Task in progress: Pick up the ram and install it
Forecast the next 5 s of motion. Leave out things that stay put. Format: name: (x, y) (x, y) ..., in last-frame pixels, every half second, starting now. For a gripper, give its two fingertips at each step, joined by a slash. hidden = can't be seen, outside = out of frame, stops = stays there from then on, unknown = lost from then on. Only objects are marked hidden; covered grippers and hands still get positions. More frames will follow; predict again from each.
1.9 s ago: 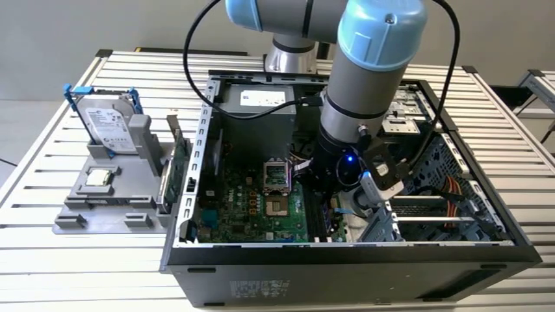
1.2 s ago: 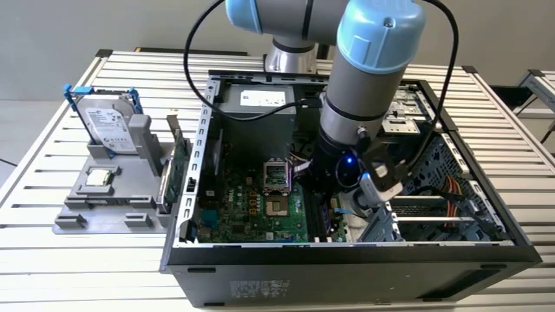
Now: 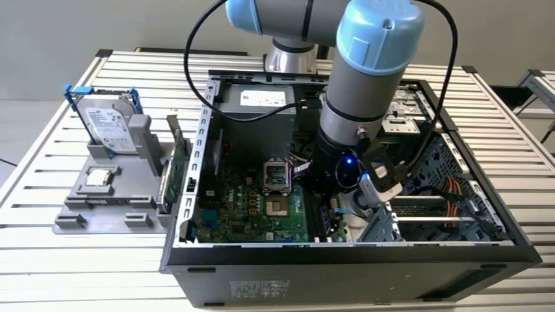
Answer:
gripper: (323, 202)/(323, 202) (323, 202)/(323, 202) (324, 202)/(324, 202) (324, 201)/(324, 201) (324, 201)/(324, 201) (348, 197)/(302, 198) (349, 197)/(301, 198) (351, 193)/(302, 194) (353, 188)/(303, 189) (354, 187)/(303, 188) (327, 192)/(327, 192)

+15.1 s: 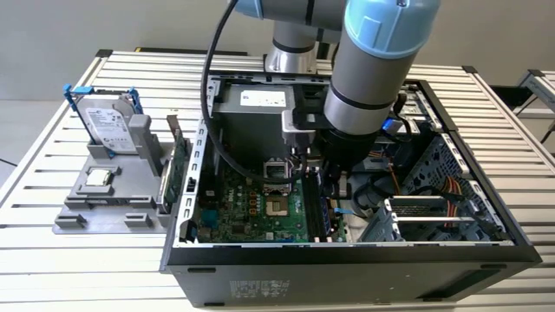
gripper: (325, 194)/(325, 194) (326, 195)/(326, 195) (325, 197)/(325, 197) (325, 198)/(325, 198) (328, 191)/(328, 191) (330, 185)/(330, 185) (330, 185)/(330, 185) (330, 185)/(330, 185) (330, 184)/(330, 184) (332, 179)/(332, 179) (335, 170)/(335, 170)

